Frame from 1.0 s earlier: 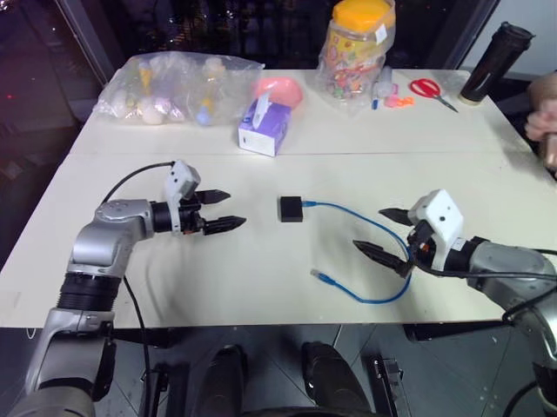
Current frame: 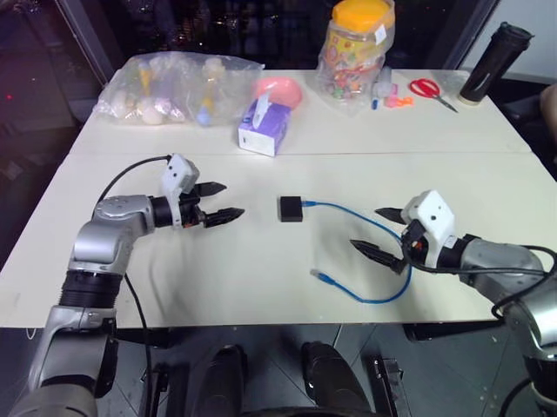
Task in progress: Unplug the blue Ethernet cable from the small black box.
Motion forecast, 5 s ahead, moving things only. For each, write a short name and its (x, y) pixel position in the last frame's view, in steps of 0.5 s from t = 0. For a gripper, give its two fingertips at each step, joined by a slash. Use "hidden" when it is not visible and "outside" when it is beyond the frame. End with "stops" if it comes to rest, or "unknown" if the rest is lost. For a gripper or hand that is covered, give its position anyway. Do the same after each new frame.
small black box: (291, 208) (283, 208) (278, 212) (279, 187) (279, 174) (276, 172) (285, 151) (285, 164) (284, 168) (248, 148) (306, 181)
blue Ethernet cable: (365, 255) (358, 252) (358, 256) (358, 241) (355, 233) (350, 229) (359, 207) (364, 212) (369, 217) (413, 224) (399, 243)
left gripper: (245, 210)/(227, 187) (238, 224)/(227, 196) (243, 238)/(230, 210) (281, 195)/(275, 175) (295, 171)/(293, 161) (290, 163)/(290, 158) (292, 137)/(289, 133) (292, 150)/(290, 146) (292, 154)/(290, 149) (256, 134)/(253, 129) (319, 175)/(317, 167)
right gripper: (349, 241)/(374, 210) (308, 210)/(325, 182) (292, 213)/(294, 207) (295, 184)/(298, 177) (302, 176)/(307, 163) (312, 189)/(325, 160) (289, 169)/(305, 167) (296, 155)/(305, 152) (298, 149)/(302, 147) (388, 134)/(392, 130) (369, 170)/(372, 165)

